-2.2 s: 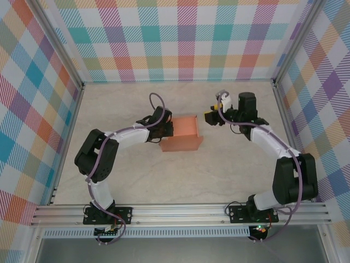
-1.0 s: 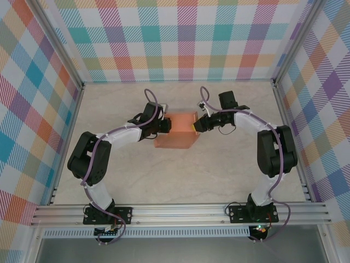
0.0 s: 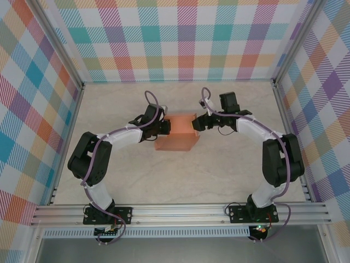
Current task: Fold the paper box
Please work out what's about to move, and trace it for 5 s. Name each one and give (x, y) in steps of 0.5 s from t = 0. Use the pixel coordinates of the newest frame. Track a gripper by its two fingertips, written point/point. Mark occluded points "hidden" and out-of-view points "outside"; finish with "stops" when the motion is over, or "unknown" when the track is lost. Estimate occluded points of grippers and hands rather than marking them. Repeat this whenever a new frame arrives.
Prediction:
orange paper box: (178, 133) (176, 134) (171, 142) (164, 146) (170, 148) (176, 148) (183, 145) (183, 145) (183, 144) (184, 142) (185, 140)
robot's left gripper: (168, 126)/(168, 126) (166, 123)/(167, 123) (172, 125)/(173, 125) (175, 133)/(175, 134) (178, 132)/(177, 142) (173, 108)/(177, 124) (135, 125)/(150, 129) (161, 136)/(172, 148) (173, 144)/(178, 158) (180, 150)/(182, 158) (182, 150)/(183, 157)
robot's right gripper: (191, 124)/(197, 120) (199, 113)/(209, 109) (229, 101)/(246, 112) (210, 114)/(223, 128) (213, 119)/(226, 133) (205, 124)/(219, 134) (202, 132)/(215, 147) (199, 139)/(205, 156) (203, 143)/(209, 160) (205, 145)/(208, 162) (206, 137)/(209, 154)

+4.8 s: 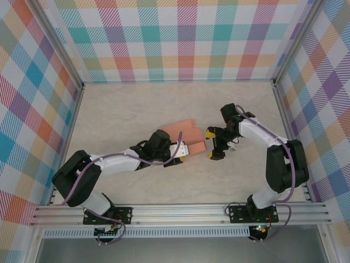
orange paper box: (185, 140) (186, 140) (187, 140) (187, 140) (188, 140) (189, 141) (190, 141) stops
robot's right gripper: (206, 139)/(209, 156) (203, 140)/(206, 152) (202, 142)/(205, 151) (202, 143)/(205, 151) (202, 142)/(210, 158) (202, 145)/(208, 156) (204, 147)/(208, 153) (204, 147)/(210, 155) (205, 147)/(212, 154) (206, 149)/(211, 153) (207, 150)/(212, 153)

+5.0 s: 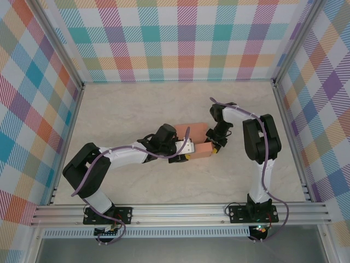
orange paper box: (193, 141) (194, 141) (195, 135) (196, 129) (196, 124) (195, 138) (197, 141) (197, 141) (194, 139) (195, 136) (196, 135)
robot's left gripper: (187, 148)/(188, 155) (187, 148)/(188, 155) (184, 141)/(185, 151) (179, 130)/(185, 150) (150, 131)/(166, 143) (141, 136)/(159, 137) (154, 135)/(169, 138) (162, 140)/(174, 147) (163, 141)/(176, 146) (161, 139)/(173, 144) (158, 140)/(171, 144)
robot's right gripper: (207, 150)/(212, 153) (208, 150)/(212, 152) (206, 143)/(209, 144) (208, 143)/(209, 143) (210, 134)/(211, 135) (207, 128)/(214, 129) (224, 127)/(233, 128) (217, 140)/(222, 137) (208, 139)/(213, 133) (204, 136)/(209, 130) (201, 131)/(205, 126)

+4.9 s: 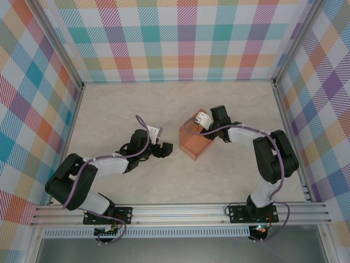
orange paper box: (196, 135) (195, 135) (192, 129) (194, 130) (196, 131) (196, 131) (194, 131) (193, 128) (194, 126) stops
robot's left gripper: (158, 140)/(171, 144) (158, 140)/(170, 145) (157, 140)/(170, 144) (153, 138)/(167, 142) (160, 138)/(172, 144) (171, 139)/(181, 144) (169, 132)/(180, 137) (158, 126)/(171, 128) (166, 122)/(178, 126) (172, 120)/(182, 123) (177, 115)/(182, 116)
robot's right gripper: (203, 131)/(206, 126) (201, 132)/(203, 129) (202, 127)/(203, 123) (203, 131)/(208, 125) (214, 125)/(220, 119) (203, 115)/(206, 109) (203, 113)/(204, 112) (208, 114)/(211, 111) (213, 114)/(220, 112) (211, 116)/(216, 115) (212, 115)/(216, 115)

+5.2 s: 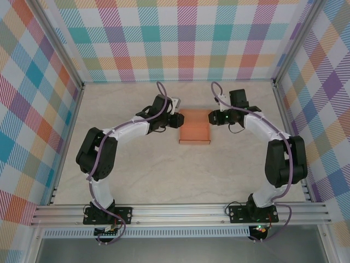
robot's left gripper: (178, 119)/(183, 120) (180, 121)/(184, 121) (182, 123)/(186, 123) (181, 131)/(185, 131) (182, 128)/(188, 130) (174, 122)/(184, 125) (177, 117)/(185, 119) (179, 116)/(184, 118) (180, 116)/(183, 118) (183, 115)/(184, 116) (184, 116)/(186, 116)
robot's right gripper: (209, 118)/(214, 118) (208, 120)/(212, 119) (209, 124)/(212, 124) (210, 130)/(212, 130) (209, 130)/(212, 130) (207, 124)/(216, 122) (208, 123)/(216, 121) (211, 121)/(219, 118) (210, 120)/(215, 118) stops

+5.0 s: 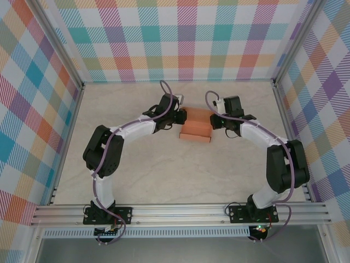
orange paper box: (197, 124) (198, 125) (199, 125) (200, 125) (198, 123) (197, 123) (194, 124) (190, 124) stops
robot's left gripper: (184, 116)/(186, 116) (185, 116)/(186, 116) (187, 117)/(188, 116) (187, 121)/(188, 121) (185, 120)/(186, 120) (184, 121)/(185, 121) (180, 121)/(181, 121) (176, 121)/(177, 121) (175, 121)/(176, 121) (171, 122)/(179, 124) (162, 115)/(173, 121)
robot's right gripper: (211, 120)/(213, 119) (210, 120)/(213, 120) (212, 119)/(214, 120) (213, 124)/(214, 124) (208, 121)/(216, 121) (210, 130)/(219, 124) (209, 127)/(218, 109) (205, 140)/(212, 122) (198, 136)/(205, 119) (197, 136)/(202, 123) (197, 135)/(201, 123)

